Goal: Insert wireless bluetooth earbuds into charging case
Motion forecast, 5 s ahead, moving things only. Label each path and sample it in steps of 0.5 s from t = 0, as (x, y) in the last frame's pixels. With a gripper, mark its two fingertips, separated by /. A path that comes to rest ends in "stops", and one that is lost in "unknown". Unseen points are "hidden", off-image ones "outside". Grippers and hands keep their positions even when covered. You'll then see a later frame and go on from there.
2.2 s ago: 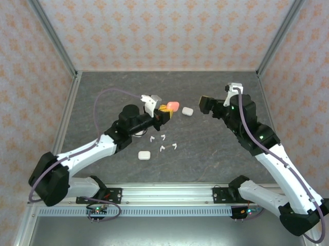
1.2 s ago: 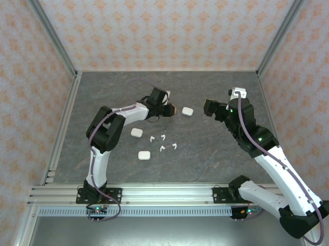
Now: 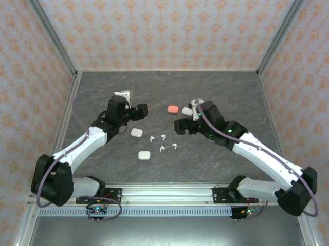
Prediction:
white charging case: (144, 155) (144, 155) hidden (144, 155) (147, 148) (149, 136) (152, 122) (155, 108) (158, 107) (160, 107) (164, 106)
robot's left gripper: (133, 107)/(147, 107) (107, 117)/(123, 111) (106, 120)/(122, 113) (105, 119)/(121, 112) (107, 119)/(123, 113) (128, 108)/(137, 106) (146, 106)/(152, 109) (153, 110)/(157, 113) (156, 111)/(158, 112) (156, 109)/(158, 110) (164, 108)/(166, 111)
robot's right gripper: (175, 127)/(191, 118) (148, 156)/(157, 140) (144, 166)/(148, 150) (144, 163)/(146, 153) (147, 157)/(149, 150) (155, 127)/(158, 120) (156, 117)/(159, 109) (155, 116)/(158, 108) (155, 115)/(158, 107) (162, 122)/(170, 103) (171, 118)/(181, 101)

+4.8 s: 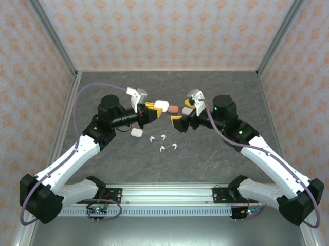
white charging case: (161, 106) (167, 107) (167, 105) (166, 105) (162, 107) (155, 113) (149, 117) (146, 118) stops
robot's left gripper: (161, 108)/(162, 110) (167, 110)/(168, 113) (166, 107)/(167, 110) (167, 109)/(168, 112) (162, 112)/(164, 115) (154, 116)/(156, 119) (149, 122)/(151, 125) (145, 124)/(147, 126) stops
robot's right gripper: (171, 121)/(182, 103) (170, 113)/(179, 99) (170, 108)/(179, 96) (171, 104)/(180, 91) (179, 103)/(194, 89) (181, 111)/(195, 105) (166, 125)/(174, 121) (149, 135)/(155, 132) (146, 140)/(150, 136) stops

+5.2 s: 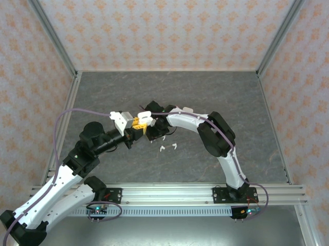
white charging case: (145, 118) (145, 118) (147, 118) (152, 116) (157, 114) (158, 114) (158, 114) (158, 114) (155, 114) (152, 114) (150, 115)
white earbud: (152, 140) (152, 141) (164, 126) (172, 113) (167, 109) (160, 111) (156, 112) (156, 115) (155, 116) (154, 116) (152, 117)
robot's left gripper: (145, 123)/(147, 126) (145, 123)/(147, 126) (146, 123)/(148, 126) (153, 120)/(155, 123) (158, 118)/(159, 121) (159, 117)/(160, 120) (159, 117)/(161, 120) (159, 117)/(161, 120) (158, 117)/(160, 120) (151, 120)/(152, 122) (148, 122)/(150, 125)
robot's right gripper: (149, 141)/(151, 139) (150, 142)/(152, 140) (159, 135)/(161, 133) (176, 106)/(178, 105) (165, 108)/(167, 106) (158, 109)/(160, 107) (156, 111)/(158, 108) (154, 115)/(156, 112) (155, 109)/(163, 101) (174, 109)/(183, 106) (164, 137)/(170, 134)

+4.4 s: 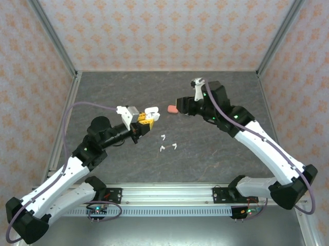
white earbud: (163, 137) (163, 137) (163, 137) (163, 137) (163, 137) (163, 137) (166, 129) (168, 114) (168, 106) (165, 109) (162, 112)
robot's right gripper: (175, 104)/(184, 100) (166, 133)/(172, 131) (160, 137)/(166, 135) (159, 137)/(163, 136) (158, 137)/(162, 136) (159, 137)/(161, 137) (161, 130)/(163, 129) (171, 106)/(173, 105) (164, 108)/(166, 106) (160, 111)/(162, 109) (160, 115)/(161, 112)

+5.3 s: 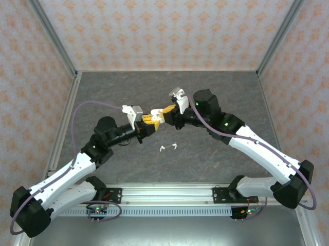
white charging case: (158, 116) (158, 115) (158, 114) (158, 115) (159, 116) (160, 117) (168, 115) (172, 119) (171, 123) (170, 125) (169, 125)
robot's left gripper: (158, 120)/(160, 123) (159, 119)/(160, 122) (159, 118)/(160, 121) (159, 119)/(160, 121) (160, 119)/(162, 122) (160, 119)/(162, 122) (167, 117)/(169, 118) (174, 119)/(176, 119) (173, 125)/(176, 126) (168, 124)/(174, 125) (157, 114)/(166, 115)
robot's right gripper: (160, 116)/(161, 113) (160, 116)/(165, 108) (161, 115)/(169, 102) (155, 120)/(158, 110) (159, 120)/(161, 107) (165, 114)/(175, 101) (185, 108)/(204, 101) (191, 114)/(211, 109) (191, 115)/(210, 109) (189, 116)/(208, 110) (183, 118)/(201, 111)

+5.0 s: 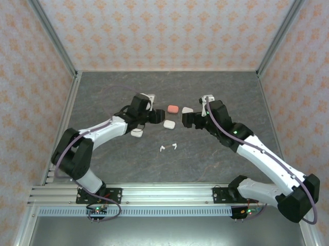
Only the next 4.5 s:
white charging case: (137, 133) (137, 133) (137, 133) hidden hidden (154, 117) (164, 109) stops
robot's left gripper: (157, 113)/(166, 114) (118, 109)/(134, 106) (98, 121)/(113, 112) (96, 123)/(111, 114) (99, 123)/(114, 114) (118, 110)/(128, 106) (148, 106)/(154, 108) (163, 108)/(167, 111) (165, 110)/(166, 111) (163, 111)/(165, 113)
robot's right gripper: (183, 118)/(200, 111) (156, 127)/(170, 117) (136, 139)/(144, 127) (135, 139)/(139, 130) (138, 139)/(141, 132) (153, 124)/(157, 116) (163, 116)/(167, 107) (163, 115)/(167, 107) (163, 116)/(167, 107) (167, 121)/(178, 101)

